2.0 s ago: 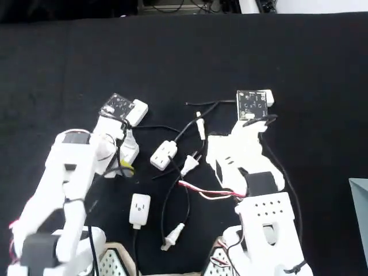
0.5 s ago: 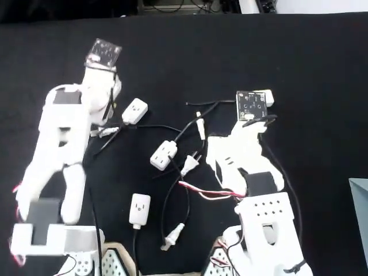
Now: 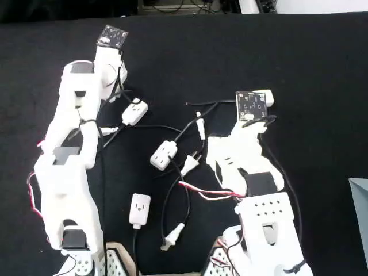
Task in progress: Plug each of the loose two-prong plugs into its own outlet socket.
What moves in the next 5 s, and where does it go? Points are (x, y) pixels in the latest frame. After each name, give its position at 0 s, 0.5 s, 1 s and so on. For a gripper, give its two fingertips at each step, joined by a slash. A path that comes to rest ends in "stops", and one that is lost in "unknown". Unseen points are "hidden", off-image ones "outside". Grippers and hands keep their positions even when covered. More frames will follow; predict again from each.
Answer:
white outlet socket with black cord: (135, 112) (135, 112) (135, 112) (135, 112) (134, 113) (126, 103) (120, 134) (120, 170) (127, 186) (130, 186) (133, 188)
left gripper: (118, 99)/(112, 100) (123, 84)/(101, 85) (125, 96)/(107, 92) (143, 117)/(122, 109) (145, 121)/(127, 114) (136, 112)/(121, 106) (130, 144)/(116, 137) (130, 180)/(115, 172) (133, 190)/(119, 183) (125, 181)/(112, 177) (109, 173)/(96, 172)

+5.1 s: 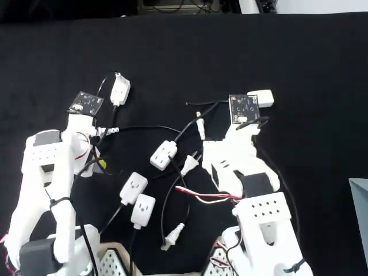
white outlet socket with black cord: (133, 189) (133, 189) (133, 189) (126, 187) (119, 185) (116, 183) (116, 183) (115, 182) stops
left gripper: (105, 172)/(93, 171) (133, 197)/(120, 193) (143, 204)/(125, 190) (139, 196)/(121, 183) (134, 189)/(116, 177) (127, 180)/(108, 168) (121, 172)/(98, 160) (116, 172)/(94, 162) (107, 172)/(83, 165) (108, 177)/(85, 168) (120, 190)/(102, 179)

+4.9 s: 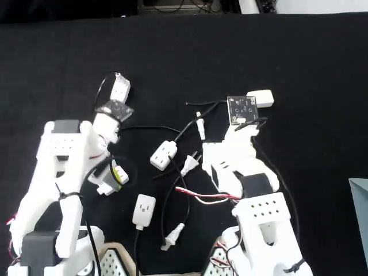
white outlet socket with black cord: (113, 181) (114, 180) (115, 179) (117, 179) (117, 177) (121, 174) (122, 169) stops
left gripper: (120, 189)/(102, 178) (118, 194)/(105, 181) (124, 194)/(108, 180) (128, 193)/(111, 179) (123, 187)/(112, 177) (128, 187)/(113, 175) (127, 183)/(109, 173) (100, 181)/(88, 180) (73, 194)/(66, 195) (70, 202)/(64, 203) (69, 203)/(63, 204)
right gripper: (219, 162)/(225, 162) (219, 162)/(225, 162) (219, 162)/(225, 162) (219, 162)/(225, 162) (219, 163)/(225, 163) (219, 163)/(225, 163) (219, 163)/(225, 163) (219, 164)/(225, 164) (216, 161)/(223, 159) (207, 147)/(215, 143) (195, 163)/(204, 152)

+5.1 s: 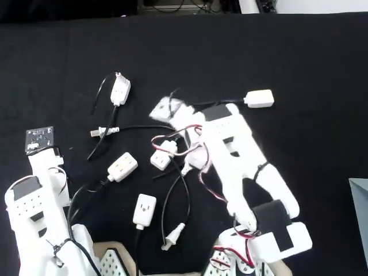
white two-prong plug with black cord: (190, 164) (187, 164) (185, 162) (182, 159) (179, 161) (176, 162) (175, 163) (172, 162) (190, 148) (206, 143) (216, 150)
right gripper: (193, 167)/(202, 155) (187, 172)/(190, 156) (185, 168)/(186, 156) (183, 166)/(185, 155) (181, 167)/(181, 156) (178, 167)/(178, 157) (177, 168)/(176, 157) (174, 167)/(173, 157) (192, 153)/(193, 143) (206, 148)/(211, 140) (214, 156)/(221, 149)

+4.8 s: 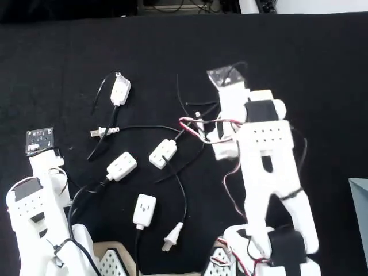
white two-prong plug with black cord: (216, 140) (214, 166) (212, 170) (209, 172) (209, 171) (208, 170) (206, 169) (206, 170) (208, 169) (210, 165) (203, 161)
left gripper: (70, 204)/(64, 205) (70, 204)/(64, 205) (70, 204)/(64, 205) (70, 204)/(64, 205) (70, 204)/(64, 205) (70, 204)/(64, 205) (70, 204)/(64, 205) (70, 204)/(64, 206) (70, 203)/(64, 205) (70, 200)/(64, 201) (67, 188)/(62, 190)
right gripper: (215, 145)/(222, 138) (213, 172)/(220, 164) (211, 175)/(218, 168) (207, 177)/(214, 169) (208, 177)/(214, 169) (207, 176)/(214, 168) (205, 175)/(212, 167) (205, 175)/(212, 167) (206, 174)/(213, 167) (207, 171)/(215, 165) (200, 167)/(209, 161)

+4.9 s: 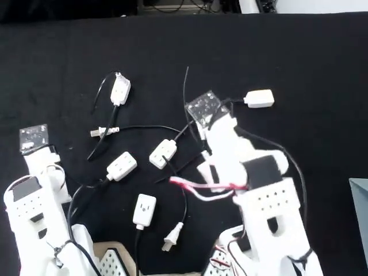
white two-prong plug with black cord: (211, 162) (173, 156) (141, 163) (134, 166) (135, 173) (136, 181) (134, 176) (132, 167) (130, 158) (129, 151) (128, 152)
left gripper: (70, 198)/(64, 199) (59, 151)/(53, 152) (95, 132)/(92, 132) (113, 135)/(110, 135) (123, 139)/(119, 139) (132, 143)/(129, 143) (113, 154)/(109, 154) (86, 166)/(82, 166) (66, 175)/(61, 176) stops
right gripper: (208, 168)/(217, 163) (168, 161)/(177, 155) (136, 167)/(144, 158) (129, 171)/(138, 164) (130, 178)/(139, 169) (131, 184)/(140, 175) (130, 179)/(138, 171) (128, 171)/(137, 164) (126, 163)/(135, 157) (125, 157)/(134, 151) (124, 158)/(133, 152)

